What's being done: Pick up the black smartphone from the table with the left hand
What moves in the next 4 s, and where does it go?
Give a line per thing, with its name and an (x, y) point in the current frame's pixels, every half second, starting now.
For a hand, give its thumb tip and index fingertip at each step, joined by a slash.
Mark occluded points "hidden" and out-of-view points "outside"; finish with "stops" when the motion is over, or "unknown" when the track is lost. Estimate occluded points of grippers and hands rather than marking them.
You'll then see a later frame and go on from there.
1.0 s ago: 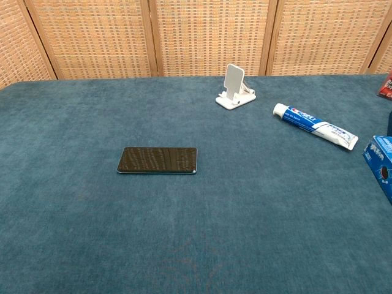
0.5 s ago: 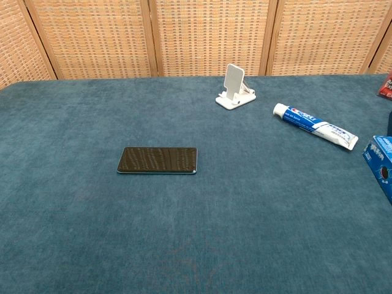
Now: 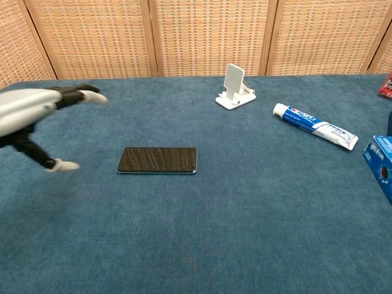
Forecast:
black smartphone with teal back: (157, 160) (157, 160) (157, 160) (160, 159) (160, 157) (159, 155) (164, 136) (167, 130) (173, 130)
left robot hand: (79, 166)/(107, 101) (140, 167)/(157, 136) (162, 178)/(178, 148) (165, 178)/(181, 147) (165, 171)/(178, 144) (166, 168)/(177, 143) (162, 137)/(176, 134) (173, 117)/(185, 116) (184, 121)/(198, 102)

